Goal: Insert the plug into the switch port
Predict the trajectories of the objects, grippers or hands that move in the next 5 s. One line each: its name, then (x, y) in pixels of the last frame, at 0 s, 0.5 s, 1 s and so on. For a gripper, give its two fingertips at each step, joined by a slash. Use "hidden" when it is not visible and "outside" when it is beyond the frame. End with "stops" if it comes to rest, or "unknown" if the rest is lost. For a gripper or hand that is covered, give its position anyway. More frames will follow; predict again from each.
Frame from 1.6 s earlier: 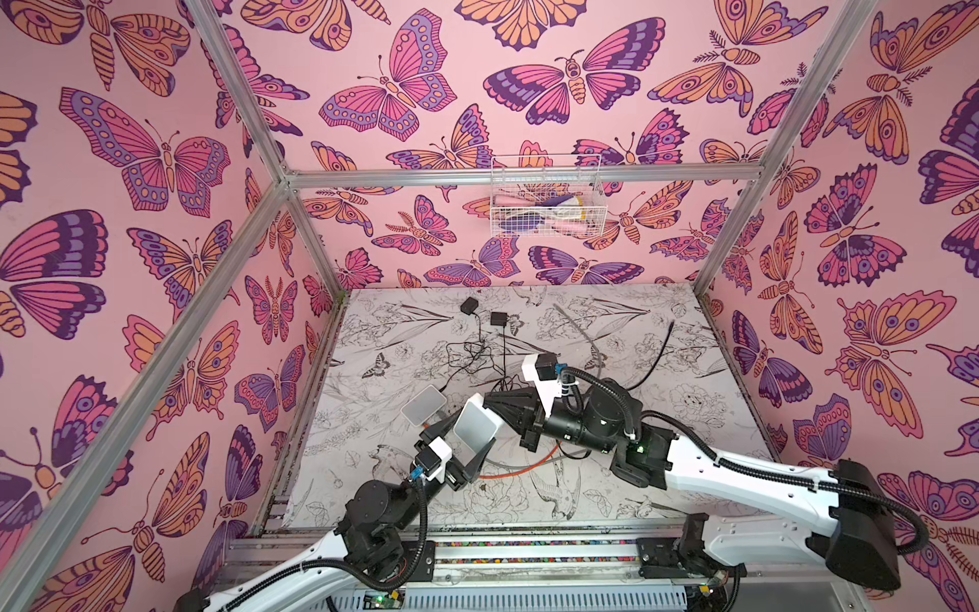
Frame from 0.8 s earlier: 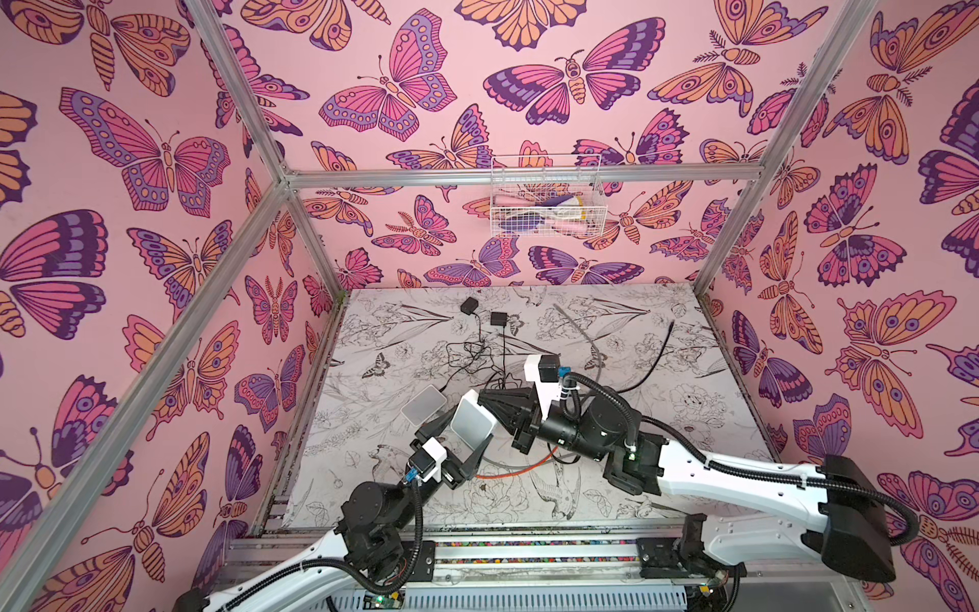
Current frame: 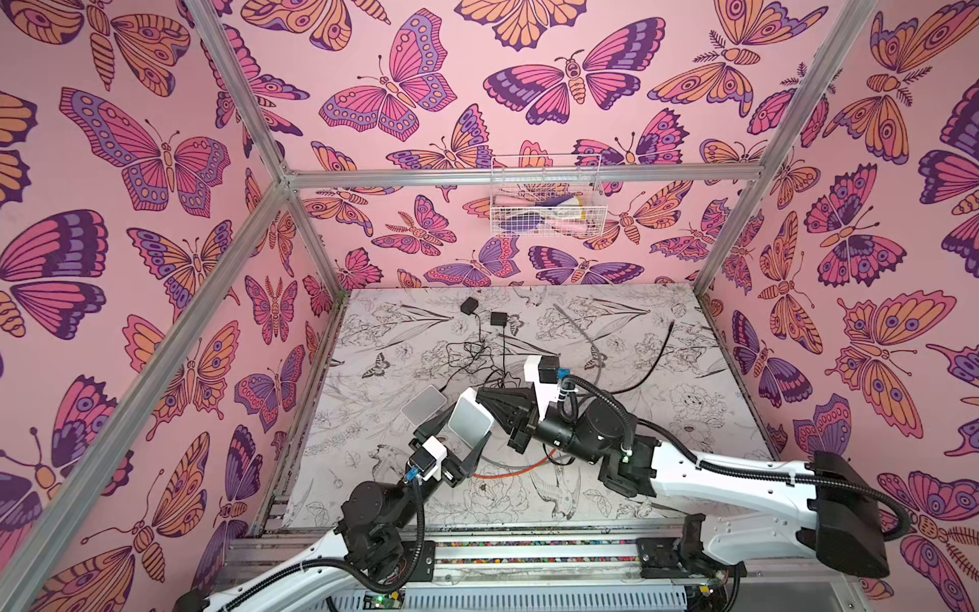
robot's left gripper: (459, 404)/(488, 429) (457, 402)/(485, 426) (454, 402)/(483, 424) (448, 408)/(477, 432) (430, 409)/(462, 432) (437, 412)/(469, 438) (446, 410)/(476, 436) (450, 402)/(479, 425) (445, 407)/(473, 429) (455, 415)/(481, 432) (451, 412)/(477, 424)
robot's right gripper: (476, 400)/(477, 398) (474, 399)/(475, 397) (472, 397)/(473, 395) (463, 415)/(472, 401) (497, 478)/(505, 445) (517, 494)/(519, 463) (528, 450)/(538, 425) (506, 427)/(519, 410) (498, 366)/(507, 358) (504, 314)/(512, 308) (523, 361)/(533, 355)

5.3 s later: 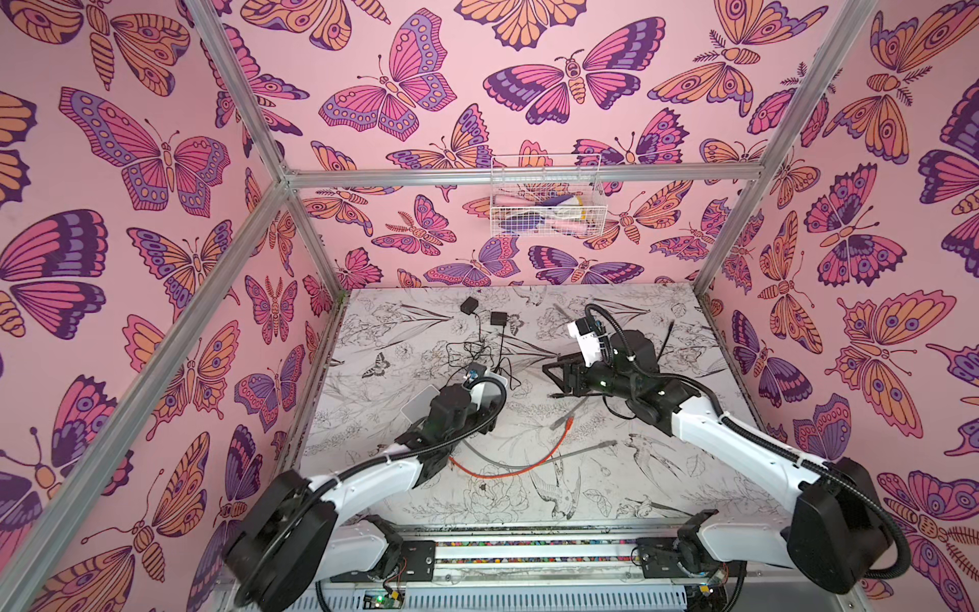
white network switch: (486, 398) hidden hidden hidden hidden (486, 388) (482, 396) hidden hidden hidden (509, 393)
robot's left gripper: (476, 386)/(500, 396) (506, 385)/(530, 395) (499, 397)/(522, 404) (497, 376)/(521, 381) (487, 354)/(512, 358) (471, 388)/(496, 392) (465, 395)/(489, 398) (470, 414)/(494, 416) (494, 399)/(517, 402) (494, 391)/(527, 393) (492, 387)/(527, 392)
robot's right gripper: (544, 368)/(559, 362) (575, 387)/(593, 381) (579, 393)/(598, 387) (584, 393)/(603, 387) (571, 403)/(589, 397) (516, 386)/(535, 379) (500, 383)/(518, 375) (499, 347)/(516, 341) (533, 369)/(554, 362) (565, 394)/(589, 389) (570, 418)/(597, 412)

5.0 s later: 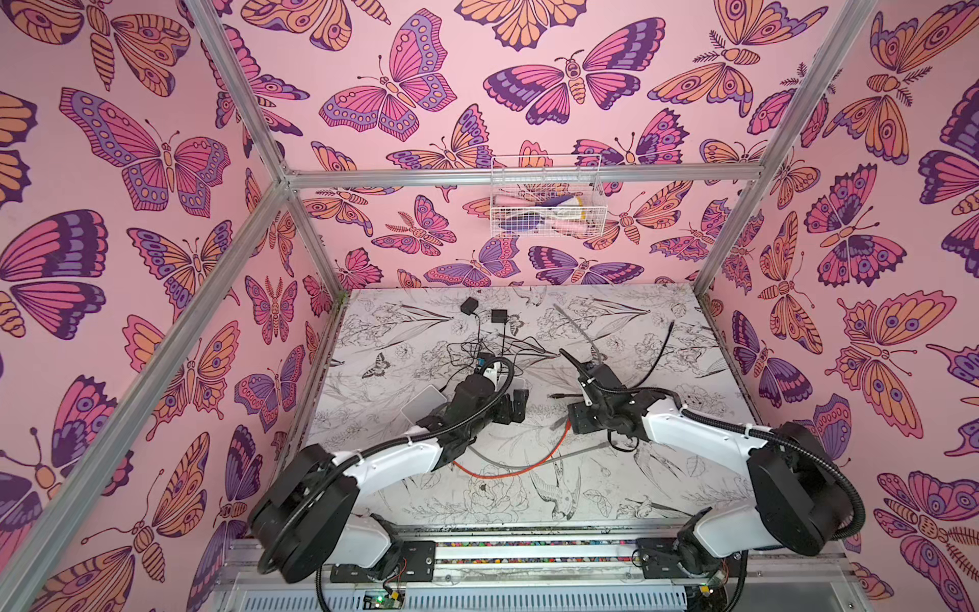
black ethernet cable: (630, 384) (630, 384) (630, 384) (630, 384) (630, 384) (630, 384) (631, 385) (635, 392) (641, 409) (639, 412) (632, 417)
robot's left gripper: (492, 387)/(527, 392) (476, 399)/(507, 397) (470, 392)/(502, 393) (469, 397)/(501, 399) (472, 396)/(499, 397) (480, 396)/(504, 395) (484, 399)/(506, 397) (492, 405)/(512, 402) (497, 402)/(515, 399) (499, 378)/(517, 378) (506, 382)/(520, 389)
robot's right gripper: (570, 418)/(597, 412) (559, 436)/(585, 426) (570, 430)/(599, 425) (588, 458)/(619, 452) (565, 393)/(591, 385) (557, 397)/(572, 385) (563, 396)/(574, 384) (563, 395)/(566, 392) (567, 399)/(568, 398) (566, 392)/(567, 390) (555, 399)/(556, 397)

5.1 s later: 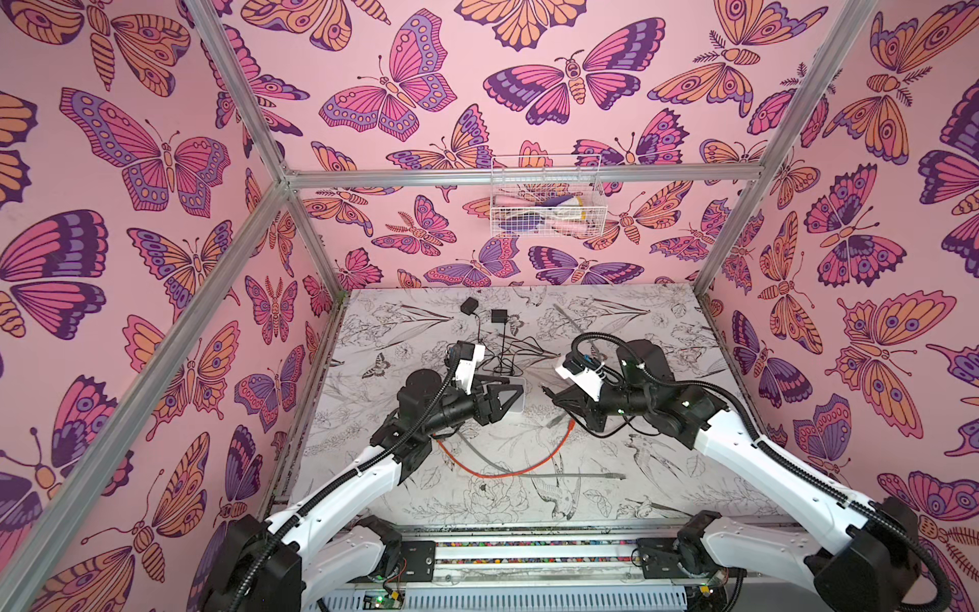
robot's left gripper: (509, 381)/(523, 389) (526, 388)/(537, 399) (535, 394)/(543, 402) (541, 395)/(543, 397) (540, 397)/(542, 399) (543, 403)/(544, 406) (544, 402)/(545, 404) (545, 402)/(547, 404) (545, 402)/(547, 404) (544, 400)/(546, 404) (501, 377)/(519, 385)
robot's right gripper: (554, 401)/(555, 399) (549, 409)/(549, 407) (545, 414)/(546, 412) (544, 415)/(544, 413) (547, 423)/(548, 407) (551, 424)/(550, 412) (549, 421)/(549, 415) (548, 422)/(547, 416) (549, 426)/(548, 422) (548, 423)/(548, 422) (554, 392)/(554, 391)

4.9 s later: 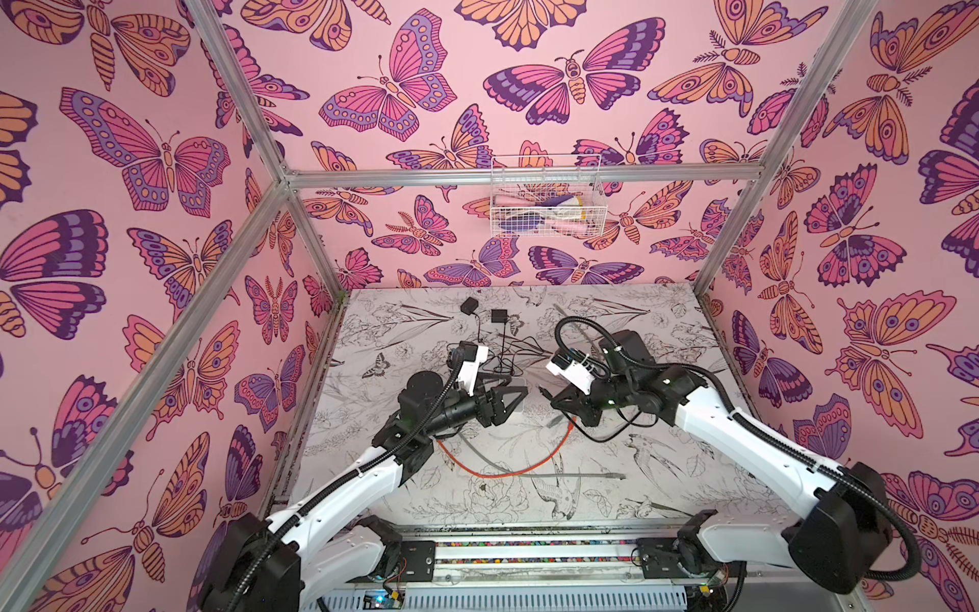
black ethernet cable: (629, 419) (627, 399) (615, 395) (609, 393) (608, 393) (607, 393) (606, 393) (606, 393) stops
robot's left gripper: (510, 378)/(526, 390) (483, 383)/(503, 383) (483, 375)/(498, 371) (489, 379)/(502, 376) (496, 381)/(508, 379) stops
robot's right gripper: (553, 404)/(553, 402) (562, 382)/(563, 380) (554, 390)/(554, 388) (548, 394)/(549, 393) (546, 394)/(546, 393) (545, 395)/(545, 393) (544, 393)/(544, 392) (542, 395)/(542, 394) stops

